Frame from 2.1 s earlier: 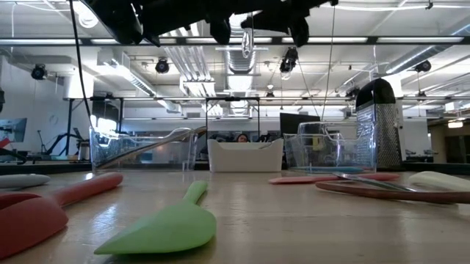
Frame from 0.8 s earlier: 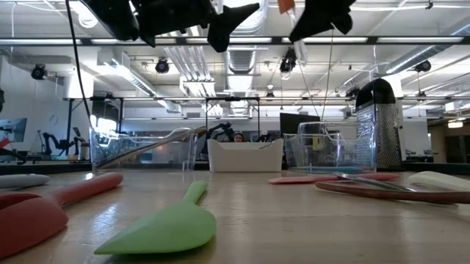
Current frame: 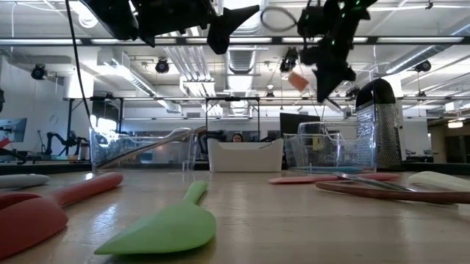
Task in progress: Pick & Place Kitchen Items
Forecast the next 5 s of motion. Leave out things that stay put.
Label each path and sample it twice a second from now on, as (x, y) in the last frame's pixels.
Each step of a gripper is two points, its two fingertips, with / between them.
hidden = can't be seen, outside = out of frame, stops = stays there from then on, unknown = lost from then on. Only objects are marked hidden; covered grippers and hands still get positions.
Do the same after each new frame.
orange brush with clear handle: (317, 93) (321, 126) (324, 150) (325, 158) (325, 159) stops
robot's left gripper: (257, 7)/outside (257, 7)/outside (257, 10)/outside (257, 11)/outside (257, 11)/outside (257, 11)/outside (258, 14)/outside (257, 28)/(251, 0) (248, 59)/(243, 33) (229, 77)/(222, 53) (228, 79)/(220, 54)
robot's right gripper: (318, 102)/(319, 102) (330, 142)/(330, 142) (331, 156)/(332, 156) (334, 163)/(335, 163) (328, 149)/(332, 150) (319, 99)/(323, 103) (333, 28)/(334, 34) outside/(370, 4) (373, 44)/(376, 49) (375, 95)/(389, 100) (357, 144)/(373, 149)

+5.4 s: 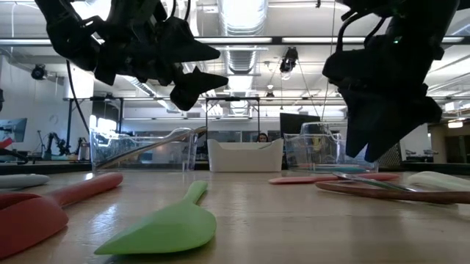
iridescent metal knife: (389, 187) (389, 187) (389, 187) (389, 187) (393, 186) (399, 184) (404, 172) (404, 151) (369, 131) (340, 83) (316, 28)
white spatula: (444, 182) (444, 182) (444, 182) (444, 182) (451, 181) (463, 180) hidden hidden hidden hidden hidden
robot's left gripper: (227, 80)/(219, 56) (227, 80)/(219, 55) (227, 80)/(219, 55) (227, 81)/(219, 56) (227, 80)/(219, 55) (226, 80)/(218, 54) (224, 82)/(214, 53) (223, 85)/(214, 56) (222, 87)/(213, 58) (227, 89)/(225, 65) (243, 44)/(241, 19)
robot's right gripper: (350, 156)/(368, 161) (351, 172)/(373, 177) (346, 180)/(366, 184) (354, 196)/(369, 191) (366, 197)/(370, 195) (366, 186)/(368, 186) (367, 175)/(368, 175) (351, 147)/(353, 147) (324, 133)/(326, 133) (294, 96)/(296, 96) (291, 10)/(292, 12)

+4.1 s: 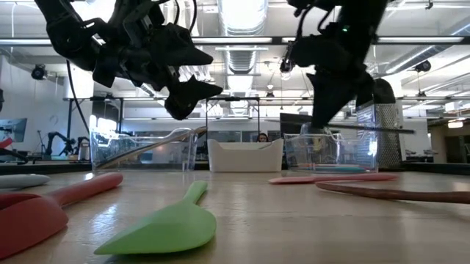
iridescent metal knife: (360, 128) (335, 72) (311, 17) hidden hidden hidden hidden hidden hidden hidden (292, 51)
robot's left gripper: (221, 89)/(212, 61) (230, 82)/(229, 58) (250, 41)/(248, 15) outside outside outside outside outside outside outside (282, 67)/(282, 66)
robot's right gripper: (317, 127)/(318, 127) (292, 82)/(294, 82) outside outside outside outside outside outside outside outside outside

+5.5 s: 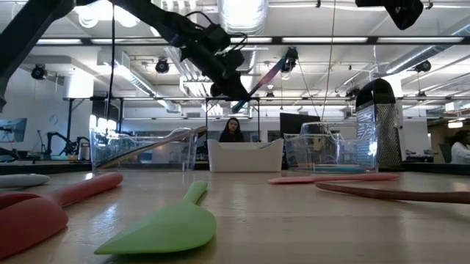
iridescent metal knife: (260, 84) (258, 118) (255, 139) (253, 142) hidden hidden hidden hidden hidden hidden hidden
robot's left gripper: (248, 99)/(249, 99) (245, 130)/(245, 130) (237, 151)/(237, 151) (235, 153)/(235, 153) (234, 158)/(234, 158) (234, 158)/(237, 157) (239, 139)/(242, 138) (249, 96)/(252, 94) (250, 50)/(253, 45) (248, 12)/(249, 5) (249, 19)/(249, 12)
robot's right gripper: (356, 3)/(356, 4) (358, 20)/(358, 21) stops

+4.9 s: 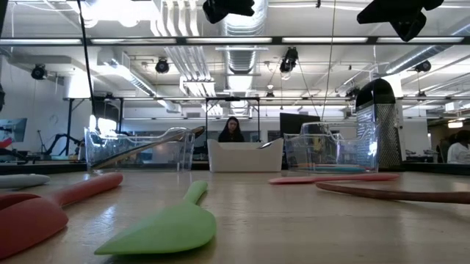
grey silicone spoon: (16, 181) (16, 181) (16, 181) (16, 181) (16, 181) (16, 181) (16, 181) (16, 181) (11, 181) (5, 182) hidden
robot's left gripper: (250, 14)/(251, 7) (231, 18)/(230, 11) outside (165, 20)/(160, 10) (113, 48)/(101, 38) (47, 50)/(20, 40) (8, 102)/outside outside outside outside outside

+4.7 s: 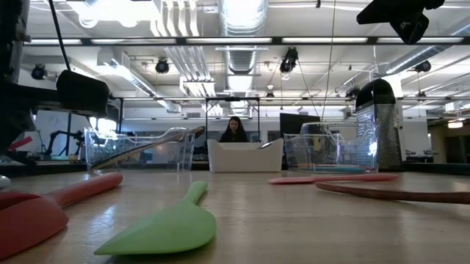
grey silicone spoon: (2, 182) hidden (4, 106) (76, 61) (120, 53) (146, 71) (158, 91) (150, 115) (143, 138) (140, 144) (139, 146)
robot's left gripper: outside outside outside (75, 61)/(64, 59) (169, 32)/(166, 32) (184, 59)/(185, 60) (166, 82)/(167, 83) (163, 113)/(165, 114) (158, 133)/(159, 134) (155, 142)/(156, 143) (152, 140)/(158, 143)

